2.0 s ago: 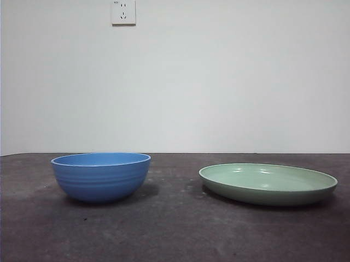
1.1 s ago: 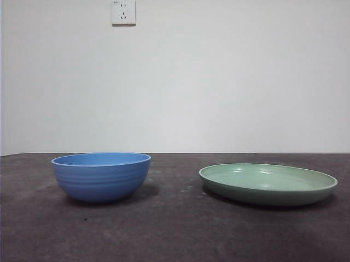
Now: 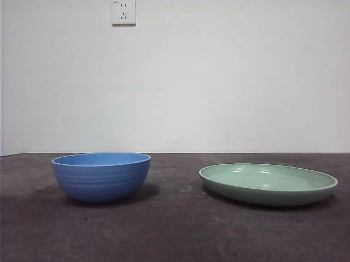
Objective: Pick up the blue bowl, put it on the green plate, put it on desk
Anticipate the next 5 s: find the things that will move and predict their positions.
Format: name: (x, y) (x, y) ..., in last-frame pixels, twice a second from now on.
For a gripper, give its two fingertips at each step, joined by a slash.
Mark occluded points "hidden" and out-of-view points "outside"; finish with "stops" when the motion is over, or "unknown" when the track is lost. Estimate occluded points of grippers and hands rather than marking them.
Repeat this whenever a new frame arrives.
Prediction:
blue bowl: (101, 177) (101, 177) (101, 177) (101, 177) (101, 177) (101, 177) (101, 177) (101, 177) (99, 171) (130, 102) (188, 72)
left gripper: outside outside outside (21, 1)/(57, 0) (24, 68)/(61, 48) (39, 130)/(78, 119) (46, 170)/(83, 164) (55, 177)/(72, 173) (63, 169)/(69, 167) (95, 103)/(100, 101) (153, 79)/(157, 76)

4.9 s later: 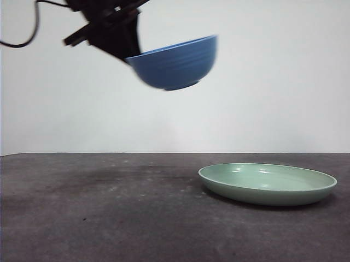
blue bowl: (173, 63) (225, 95) (256, 144) (259, 160) (261, 168) stops
left gripper: (138, 69)/(142, 67) (190, 102)/(194, 100) (218, 146)/(222, 144) (220, 160)/(225, 158) (218, 166)/(228, 163) (209, 166)/(234, 160) (197, 100)/(226, 91) outside outside (82, 26)/(100, 1) (74, 43)/(92, 1)

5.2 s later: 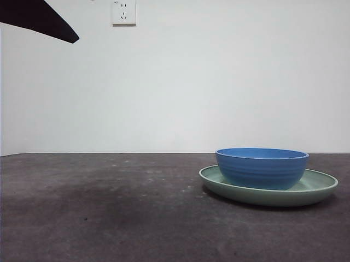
blue bowl: (261, 170) (261, 170) (261, 170) (261, 170) (260, 170) (256, 156) (226, 126) (176, 132) (159, 157) (161, 169) (161, 169)
green plate: (268, 185) (268, 185) (268, 185) (268, 185) (267, 185) (262, 172) (230, 142) (180, 148) (163, 172) (164, 184) (164, 185)
right gripper: outside outside (322, 110)/(349, 121) (312, 170)/(340, 179) (318, 182)/(324, 184) (311, 166)/(315, 169) (281, 137)/(285, 140) (233, 142)/(236, 145) (216, 163)/(223, 168) (216, 171)/(233, 179) (239, 71)/(256, 82)

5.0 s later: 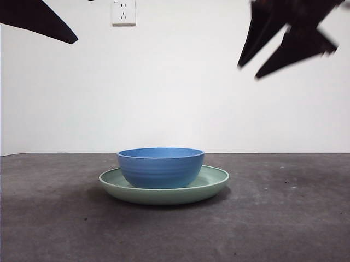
left gripper: (75, 42)/(92, 0) (75, 42)/(92, 0) (75, 42)/(91, 0) (77, 37)/(89, 6) (81, 27)/(87, 16) (82, 25)/(86, 19) (82, 25)/(86, 19) outside outside outside outside
right gripper: (240, 67)/(257, 77) (265, 1)/(282, 16) (286, 23)/(302, 45) (287, 26)/(299, 43) (291, 32)/(296, 39) (291, 33)/(296, 38) (291, 33)/(296, 38) (290, 32)/(295, 37) stops

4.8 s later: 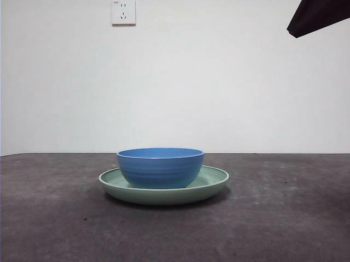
right gripper: (289, 31)/(293, 36) (289, 31)/(293, 36) (289, 31)/(293, 36) (289, 30)/(293, 36) (311, 17)/(315, 21) (340, 0)/(345, 1) outside outside outside outside outside

